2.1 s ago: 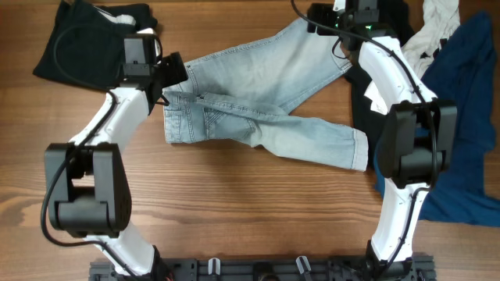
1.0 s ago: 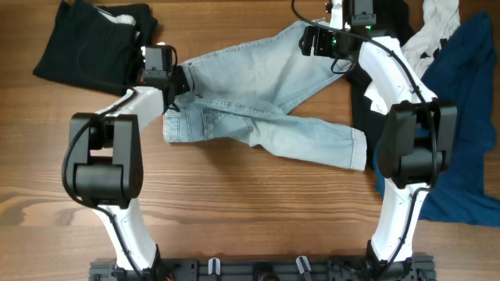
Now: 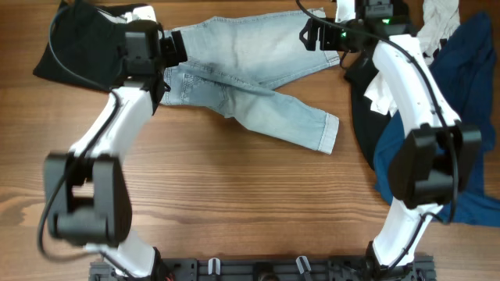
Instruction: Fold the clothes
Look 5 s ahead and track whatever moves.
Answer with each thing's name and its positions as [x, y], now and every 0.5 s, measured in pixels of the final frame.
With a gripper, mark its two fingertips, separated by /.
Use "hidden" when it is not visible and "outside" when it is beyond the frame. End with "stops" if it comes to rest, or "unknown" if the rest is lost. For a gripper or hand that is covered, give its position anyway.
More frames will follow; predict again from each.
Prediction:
robot's left gripper: [136, 42]/[174, 36] [150, 48]/[187, 54] [161, 58]/[195, 49] [174, 75]/[199, 61] [185, 81]/[185, 81] [177, 100]/[178, 100] [175, 100]/[175, 100] [174, 102]/[174, 102] [172, 98]/[173, 98] stops
robot's right gripper: [301, 37]/[336, 35] [300, 51]/[334, 45] [294, 54]/[328, 47] [289, 56]/[322, 48] [289, 57]/[322, 49] [296, 102]/[329, 98] [296, 115]/[326, 108] [310, 124]/[310, 124] [307, 127]/[312, 125] [310, 131]/[334, 132] [313, 125]/[315, 126]

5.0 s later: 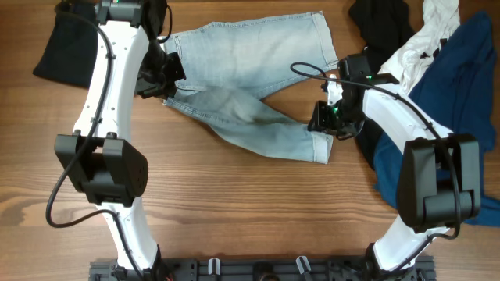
light blue denim shorts: [247, 80] [246, 84] [243, 95] [234, 114] [234, 115] [234, 115] [234, 115] [235, 118] stops
robot's left gripper: [172, 98]/[172, 98] [172, 98]/[172, 98] [170, 141]/[171, 141] [151, 189]/[181, 181] [160, 169]/[187, 159] [164, 155]/[190, 145] [162, 153]/[187, 144] [142, 117]/[176, 102] [131, 117]/[166, 100] stops
robot's right gripper: [312, 126]/[318, 127] [315, 121]/[315, 121] [308, 141]/[308, 141] [299, 149]/[322, 150] [303, 176]/[322, 178] [302, 175]/[325, 178] [293, 145]/[316, 148] [299, 186]/[315, 189] [306, 157]/[327, 163] [329, 142]/[348, 148] [327, 139]/[338, 143]

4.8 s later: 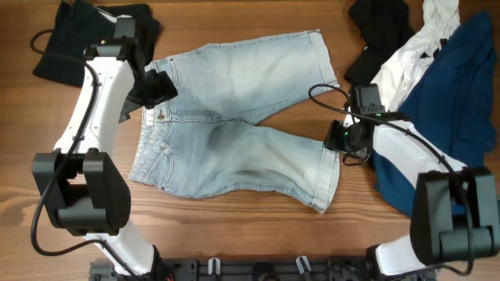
light blue denim shorts: [236, 120] [241, 116] [245, 111] [245, 111] [245, 111] [245, 111] [245, 111] [244, 112] [240, 116] [233, 121] [227, 121]
robot's left gripper: [131, 115]/[166, 98] [131, 114]/[166, 97] [131, 112]/[166, 95] [125, 138]/[160, 117] [162, 185]/[182, 161] [170, 193]/[185, 167] [175, 180]/[180, 169] [178, 171]/[178, 171] [175, 176]/[176, 176] [162, 179]/[162, 179] [158, 189]/[158, 188]
robot's right gripper: [328, 140]/[340, 144] [331, 133]/[331, 133] [340, 99]/[353, 103] [334, 107]/[369, 117] [335, 134]/[369, 153] [330, 155]/[359, 172] [324, 158]/[351, 174] [327, 170]/[344, 185] [334, 166]/[334, 166] [349, 157]/[349, 157] [349, 132]/[349, 133]

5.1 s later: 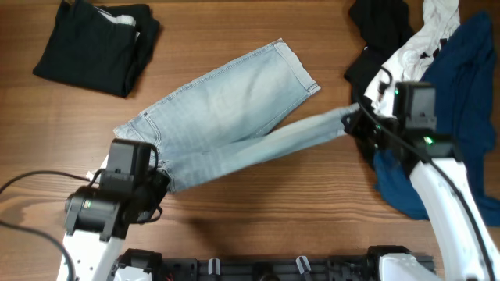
light blue denim shorts: [227, 120] [229, 110] [228, 108] [223, 104] [223, 105] [223, 105] [223, 105] [223, 108] [239, 114] [250, 118] [250, 118]
robot's left gripper: [159, 186]/[159, 186] [153, 157]/[153, 156] [146, 143]/[147, 142] [116, 136]/[125, 99] [117, 137]/[139, 105] [126, 147]/[154, 120] [128, 147]/[155, 120] [128, 147]/[156, 120] [128, 145]/[155, 117] [136, 148]/[163, 123] [121, 148]/[148, 124]
robot's right gripper: [344, 120]/[344, 120] [322, 74]/[322, 74] [305, 57]/[306, 57] [294, 39]/[324, 42] [289, 48]/[321, 48] [297, 73]/[318, 68] [296, 80]/[318, 78] [305, 83]/[313, 83] [330, 112]/[332, 112] [334, 121]/[361, 125] [330, 102]/[338, 102]

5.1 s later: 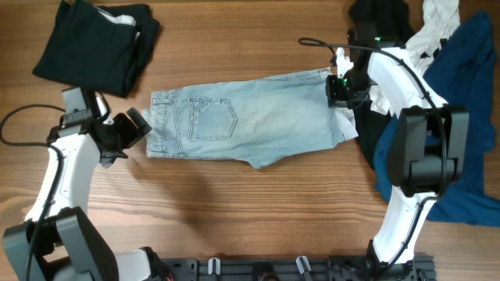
light blue denim shorts: [250, 118] [250, 118] [250, 118] [250, 118] [250, 122] [233, 116] [220, 109] [238, 110] [254, 110] [259, 112] [260, 114]
robot's left gripper: [119, 149]/[146, 125] [120, 148]/[148, 127] [135, 145]/[160, 125] [156, 135]/[173, 123] [162, 138]/[163, 137] [125, 99]/[126, 98] [139, 90]/[140, 89] [206, 80]/[207, 80] [253, 87]/[254, 86] [254, 91]/[275, 88] [248, 86]/[283, 81]
robot's right gripper: [333, 104]/[333, 104] [327, 105]/[344, 106] [327, 103]/[344, 103] [327, 103]/[344, 103] [329, 101]/[329, 101] [308, 97]/[308, 97] [295, 104]/[295, 104] [295, 104]/[295, 104] [295, 104]/[295, 104] [295, 104]/[296, 104] [296, 100]/[299, 100]

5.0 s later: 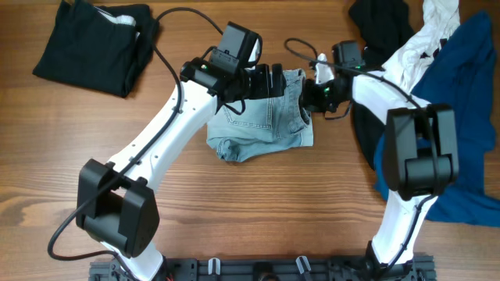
light blue denim shorts: [260, 114] [260, 114] [260, 114] [257, 111] [255, 109] [255, 109] [255, 109] [257, 109] [217, 91] [205, 78] [202, 87]
robot's left gripper: [248, 86]/[283, 81] [241, 84]/[277, 85] [293, 127]/[316, 155] [293, 113]/[313, 142] [283, 99]/[302, 128] [290, 101]/[311, 131] [292, 107]/[310, 133] [299, 113]/[301, 115] [241, 53]/[243, 54] [157, 7]/[161, 7] [202, 44]/[205, 45]
robot's right gripper: [296, 100]/[299, 100] [321, 59]/[348, 65] [350, 58]/[377, 68] stops

